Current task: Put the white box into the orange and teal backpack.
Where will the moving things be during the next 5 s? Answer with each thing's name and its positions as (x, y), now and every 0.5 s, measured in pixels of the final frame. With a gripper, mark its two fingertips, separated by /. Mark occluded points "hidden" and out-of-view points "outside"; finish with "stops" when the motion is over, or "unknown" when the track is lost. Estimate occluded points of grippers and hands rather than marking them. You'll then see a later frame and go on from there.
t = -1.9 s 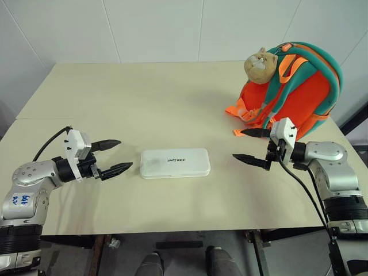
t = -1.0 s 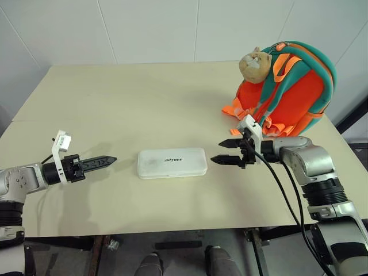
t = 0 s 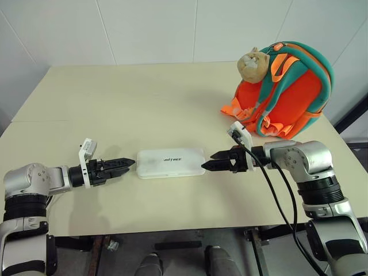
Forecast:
white box: (173, 163) (173, 163) (170, 163) (169, 163) (164, 164) (167, 166) (172, 169) (176, 167) (174, 155) (164, 151) (136, 144)
orange and teal backpack: (289, 91) (289, 91) (289, 91) (289, 91) (289, 91) (289, 91) (289, 91) (289, 91) (289, 91) (287, 92) (263, 97)
tan plush zipper charm: (257, 67) (257, 67) (257, 67) (257, 67) (257, 67) (257, 67) (257, 67) (257, 67) (257, 66) (253, 68) (222, 82)
left gripper: (136, 162)/(130, 169) (149, 159)/(143, 168) (151, 159)/(145, 169) (152, 160)/(145, 170) (155, 160)/(149, 169) (161, 163)/(155, 169) (166, 168)/(162, 171) (169, 172)/(165, 175) (168, 163)/(165, 165) (160, 162)/(157, 164) (135, 156)/(133, 158)
right gripper: (201, 166)/(210, 157) (196, 165)/(205, 156) (198, 166)/(207, 157) (195, 170)/(204, 160) (191, 175)/(199, 163) (200, 180)/(207, 166) (216, 186)/(224, 170) (232, 175)/(245, 161) (262, 121)/(286, 112) (245, 96)/(267, 90) (216, 111)/(228, 106)

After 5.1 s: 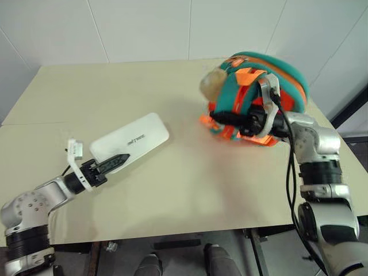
white box: (130, 143) (126, 144) (115, 128) (116, 114) (119, 116) (131, 137) hidden hidden hidden hidden hidden
orange and teal backpack: (258, 98) (214, 136) (217, 145) (216, 144) (215, 141) (216, 142) (216, 142) (216, 144) (217, 144) (214, 142) (214, 142)
tan plush zipper charm: (216, 85) (187, 127) (191, 147) (194, 149) (188, 144) (189, 145) (188, 145) (190, 150) (188, 150) (186, 147) (185, 146)
left gripper: (130, 155)/(128, 157) (127, 157)/(125, 159) (116, 151)/(114, 154) (114, 143)/(112, 146) (118, 143)/(116, 145) (127, 157)/(126, 147) (149, 147)/(148, 130) (161, 147)/(161, 121) (165, 148)/(164, 116) (174, 168)/(174, 130) (179, 160)/(178, 133)
right gripper: (210, 114)/(220, 109) (216, 159)/(223, 149) (215, 172)/(220, 163) (212, 168)/(217, 160) (209, 167)/(214, 159) (209, 169)/(214, 161) (207, 170)/(212, 162) (206, 173)/(211, 165) (206, 173)/(211, 165) (202, 168)/(208, 161) (202, 169)/(207, 162)

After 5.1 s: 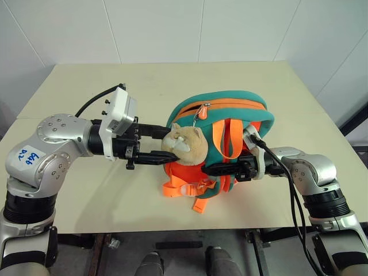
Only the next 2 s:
tan plush zipper charm: (185, 145) (151, 140) (139, 159) (150, 167) (151, 167)
left gripper: (180, 158)/(178, 134) (145, 145)/(143, 132) (134, 164)/(133, 153) (144, 179)/(143, 164) (141, 190)/(137, 165)
right gripper: (202, 170)/(207, 162) (201, 171)/(206, 164) (200, 170)/(205, 163) (210, 166)/(218, 155) (228, 169)/(239, 148)

